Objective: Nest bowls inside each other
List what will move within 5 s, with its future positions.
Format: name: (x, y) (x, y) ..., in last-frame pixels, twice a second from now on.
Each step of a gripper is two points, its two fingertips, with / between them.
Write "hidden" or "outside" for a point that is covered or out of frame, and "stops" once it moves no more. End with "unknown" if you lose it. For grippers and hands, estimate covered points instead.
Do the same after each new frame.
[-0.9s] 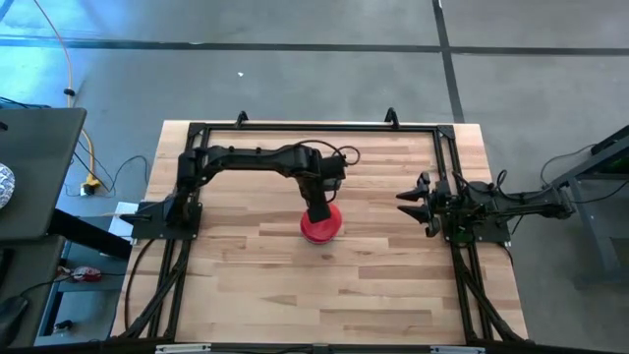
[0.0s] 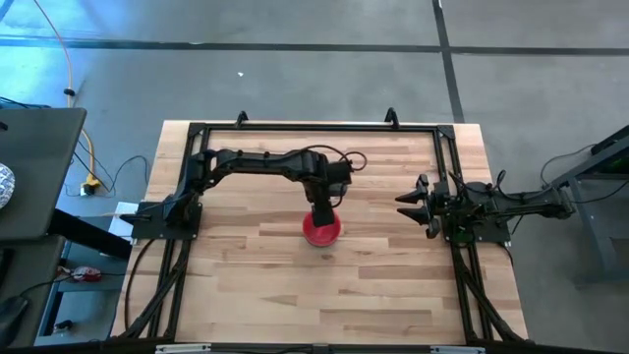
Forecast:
robot's left gripper: (324, 206)/(325, 212) (331, 200)/(331, 210) (337, 179)/(336, 191) (314, 177)/(312, 189) (295, 173)/(294, 185) (265, 164)/(265, 177) (257, 169)/(258, 181) (250, 160)/(255, 171) (256, 176)/(259, 187) (256, 189)/(256, 200) (252, 199)/(251, 210)

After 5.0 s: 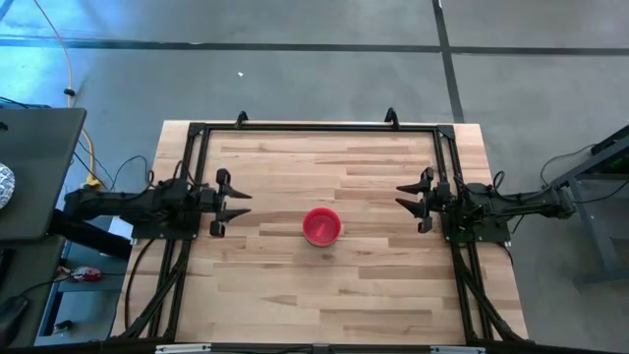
robot's right gripper: (395, 199)/(396, 189) (395, 199)/(396, 189) (394, 200)/(395, 190) (392, 207)/(392, 197) (392, 217)/(391, 207) stops

